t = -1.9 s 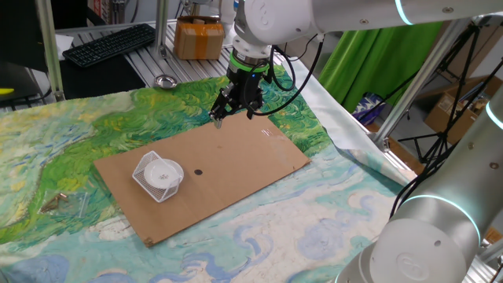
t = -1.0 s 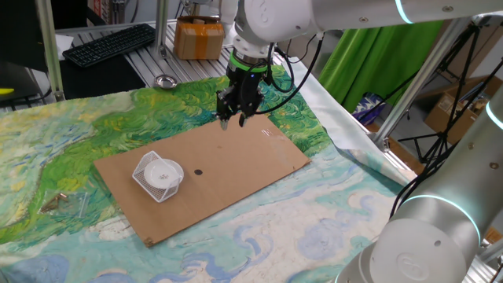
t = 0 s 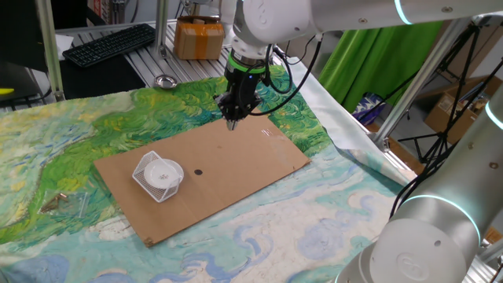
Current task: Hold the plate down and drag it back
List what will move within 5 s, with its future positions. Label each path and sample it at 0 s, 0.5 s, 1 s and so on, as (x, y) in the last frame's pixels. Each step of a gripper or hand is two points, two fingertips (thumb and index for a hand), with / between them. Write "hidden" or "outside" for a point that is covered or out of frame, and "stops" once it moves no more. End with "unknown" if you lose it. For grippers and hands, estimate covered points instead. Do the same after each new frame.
gripper: (230, 127)/(230, 127) (223, 133)/(223, 133) (215, 141)/(215, 141) (207, 149)/(207, 149) (205, 151)/(205, 151) (204, 150)/(204, 150) (204, 151)/(204, 151) (202, 153)/(202, 153) (199, 160)/(199, 160) stops

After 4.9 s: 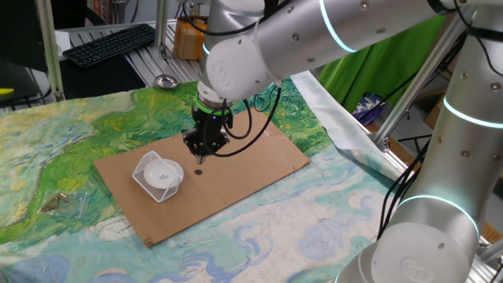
gripper: (199, 161)/(199, 161) (199, 161)/(199, 161) (192, 166)/(192, 166) (184, 168)/(184, 168) (178, 168)/(178, 168) (174, 169)/(174, 169) (173, 170)/(173, 170) stops

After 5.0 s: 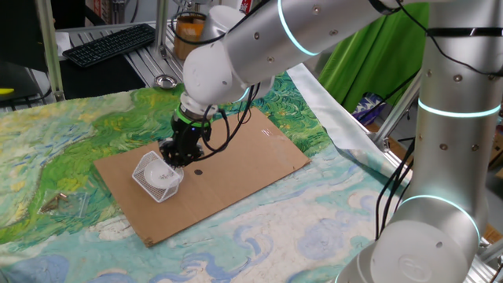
small white plate: (163, 174) (164, 174) (166, 173) (168, 172) (171, 170) (175, 168) (178, 167) (182, 164) (185, 162) (189, 161) (193, 159)
gripper: (172, 172)/(172, 172) (172, 172)/(172, 172) (173, 170)/(173, 170) (176, 168)/(176, 168) (180, 166)/(180, 166) (185, 162)/(185, 162) (187, 161)/(187, 161) (191, 159)/(191, 159) (195, 157)/(195, 157) (199, 156)/(199, 156) (203, 155)/(203, 155)

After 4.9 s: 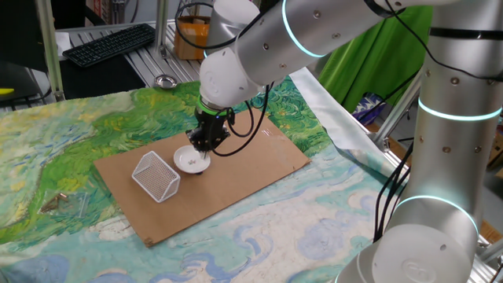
small white plate: (192, 160) (197, 157) (202, 154) stops

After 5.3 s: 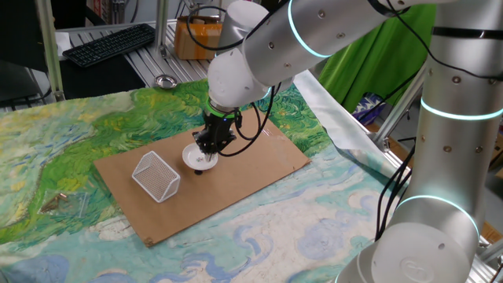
small white plate: (200, 156) (200, 156) (200, 156) (201, 156) (201, 156) (202, 156) (206, 156) (209, 156) stops
gripper: (209, 157)/(209, 157) (203, 159)/(203, 159) (200, 160)/(201, 160) (195, 160)/(206, 159) (192, 160)/(210, 157) (195, 159)/(214, 156) (198, 159)/(216, 155) (201, 158)/(219, 154) stops

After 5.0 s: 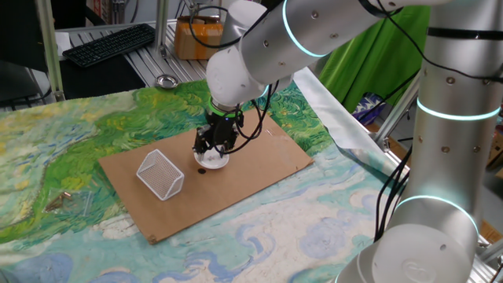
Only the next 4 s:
human hand: outside outside outside outside outside outside outside (78, 11)/(83, 18) (126, 11)/(137, 16)
gripper: (202, 157)/(220, 154) (205, 157)/(217, 155) (208, 157)/(214, 156) (208, 157)/(214, 156) (209, 156)/(212, 155) (211, 152)/(217, 151) (211, 143)/(217, 142) (214, 135)/(214, 135) (215, 135)/(215, 135)

